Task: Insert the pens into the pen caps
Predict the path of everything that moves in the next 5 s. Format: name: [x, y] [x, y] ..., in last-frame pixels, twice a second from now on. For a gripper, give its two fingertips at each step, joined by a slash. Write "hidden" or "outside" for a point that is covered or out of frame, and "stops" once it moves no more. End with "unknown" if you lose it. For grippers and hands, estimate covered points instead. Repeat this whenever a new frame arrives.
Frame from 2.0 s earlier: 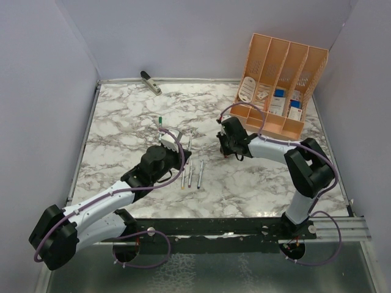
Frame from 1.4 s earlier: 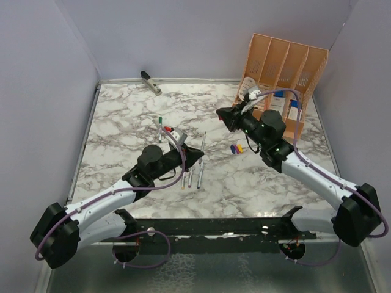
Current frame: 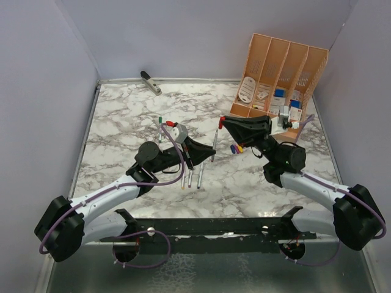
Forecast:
white pen with red tip: [214, 145] [215, 146] [215, 146] [214, 146] [214, 145] [213, 146] [212, 144] [210, 142] [209, 140] stops
red pen cap: [221, 123] [219, 121] [218, 122] [218, 123] [217, 125] [216, 125] [214, 126] [212, 126] [209, 125] stops
robot's left gripper: [215, 150]/[216, 150] [216, 151]/[216, 151] [215, 151]/[215, 151] [215, 150]/[215, 150] [214, 150]/[214, 150] [214, 150]/[214, 151] [213, 149]/[213, 149] [211, 146]/[211, 146] [209, 142]/[209, 142] stops
robot's right gripper: [223, 119]/[223, 118] [220, 118]/[221, 117] [220, 119]/[220, 117] [219, 120]/[219, 118] [218, 122]/[219, 121] [217, 122]/[217, 120] [215, 121]/[215, 120] [213, 123]/[213, 122] [209, 123]/[209, 122] stops

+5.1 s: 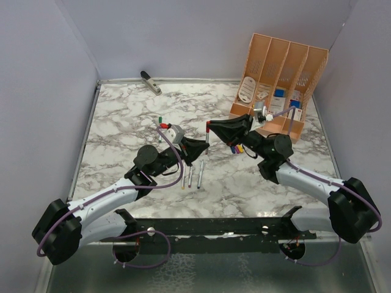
white pen with red tip: [207, 139] [207, 139] [205, 140] [204, 140] [202, 136] hidden hidden hidden [170, 131] stops
robot's left gripper: [208, 141]/[208, 141] [207, 141]/[207, 141] [206, 142]/[206, 142] [205, 142]/[205, 142] [204, 139]/[204, 139] [196, 136]/[196, 136] [179, 123]/[179, 123] [175, 130]/[175, 130] [170, 131]/[170, 131] [169, 133]/[169, 133] [168, 133]/[171, 133]
robot's right gripper: [208, 125]/[208, 124] [207, 126]/[208, 124] [206, 128]/[206, 126] [205, 128]/[205, 127] [203, 124]/[204, 122] [210, 115]/[217, 108] [217, 115]/[226, 110] [220, 117]/[229, 113] [220, 120]/[229, 116] [220, 121]/[228, 117] [220, 123]/[228, 119]

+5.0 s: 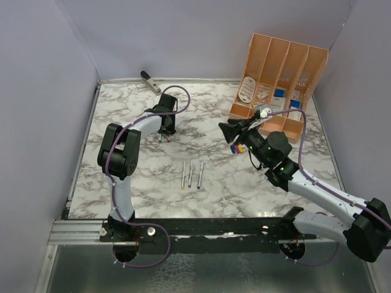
robot's left gripper: [168, 133]/[171, 133] [166, 129]/[172, 129] [162, 134]/[180, 136] [176, 155]/[179, 155] [177, 166]/[185, 167] [180, 168]/[188, 170] [177, 174]/[185, 175] [177, 174]/[184, 176] [180, 174]/[184, 175] [182, 176]/[184, 176] [182, 176]/[184, 177]
robot's right gripper: [220, 123]/[228, 119] [225, 120]/[232, 118] [238, 117]/[244, 118] [243, 124]/[247, 124] [244, 124]/[249, 125] [245, 125]/[249, 126] [245, 126]/[249, 126] [246, 127]/[250, 127] [247, 127]/[251, 127] [249, 125]/[252, 125] [250, 124]/[254, 124]

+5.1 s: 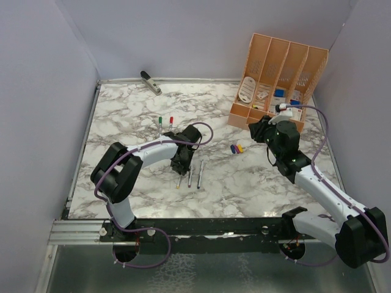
white pen with yellow tip: [181, 174] [183, 159] hidden hidden hidden [211, 143] [210, 144] [210, 144] [210, 143] [210, 144] [210, 147]
robot's left gripper: [182, 176]/[184, 177] [183, 160]/[184, 161] [186, 135]/[188, 136] [203, 139]/[204, 140] [212, 142]/[213, 143] [212, 143]/[213, 144] [212, 144]/[213, 145] [211, 143]/[212, 144] [211, 143]/[212, 144] [211, 143]/[212, 144] [212, 147]/[213, 148]
robot's right gripper: [250, 124]/[254, 124] [252, 124]/[255, 125] [250, 132]/[253, 133] [242, 138]/[247, 138] [240, 146]/[245, 146] [239, 146]/[244, 146] [239, 148]/[243, 148] [237, 148]/[242, 147] [239, 148]/[240, 148] [241, 143]/[242, 143] [238, 113]/[240, 113]

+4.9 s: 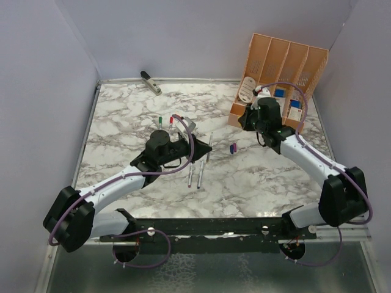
white pen with yellow tip: [210, 146] [213, 147] [216, 146] [220, 143] [220, 143] [221, 144] [221, 145] [221, 143] [221, 143] [220, 141] [219, 140]
yellow pen cap: hidden [233, 103] [227, 108] [224, 116] [224, 118] [223, 119] [220, 122] [222, 123] [222, 123] [221, 126] [219, 126]
robot's left gripper: [211, 147]/[212, 148] [214, 148]/[215, 149] [216, 146]/[217, 147] [221, 142]/[222, 143] [221, 143]/[222, 144] [222, 144]/[223, 145] [223, 144]/[223, 145] [222, 143]/[223, 144] [222, 143]/[223, 144] [221, 140]/[222, 142] [220, 138]/[220, 139]
robot's right gripper: [240, 120]/[241, 120] [234, 103]/[235, 103] [227, 107]/[228, 106] [225, 116]/[225, 114] [225, 118]/[225, 117] [223, 119]/[223, 118] [221, 121]/[221, 120] [223, 122]/[223, 121] [223, 122]/[223, 121] [222, 125]/[222, 124] [220, 127]/[220, 126]

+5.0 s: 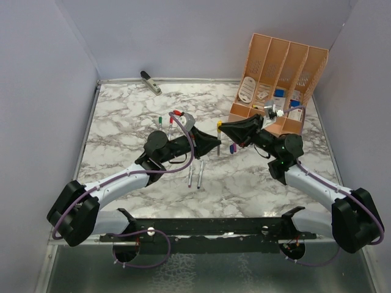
white pen with yellow tip: [219, 140] [216, 139] [214, 138] [209, 135] [200, 132] [192, 127] [185, 120] [178, 129] [180, 130] stops
yellow pen cap: [219, 126] [217, 125] [214, 124] [210, 122] [201, 117] [193, 112] [188, 105] hidden hidden hidden [185, 120]
robot's left gripper: [220, 138]/[220, 139] [217, 137]/[218, 138] [214, 135]/[215, 136] [212, 134]/[213, 135] [208, 131]/[209, 132] [190, 124]/[191, 124] [184, 123]/[185, 123] [178, 126]/[179, 127] [178, 128]/[180, 129] [176, 123]/[184, 123] [177, 130]/[185, 131]
robot's right gripper: [220, 127]/[220, 126] [216, 126]/[217, 125] [214, 126]/[215, 125] [212, 125]/[213, 125] [210, 124]/[212, 122] [224, 111]/[228, 108] [225, 118]/[228, 117] [225, 122]/[228, 120] [224, 123]/[228, 121] [226, 122]/[230, 121] [232, 124]/[235, 124]

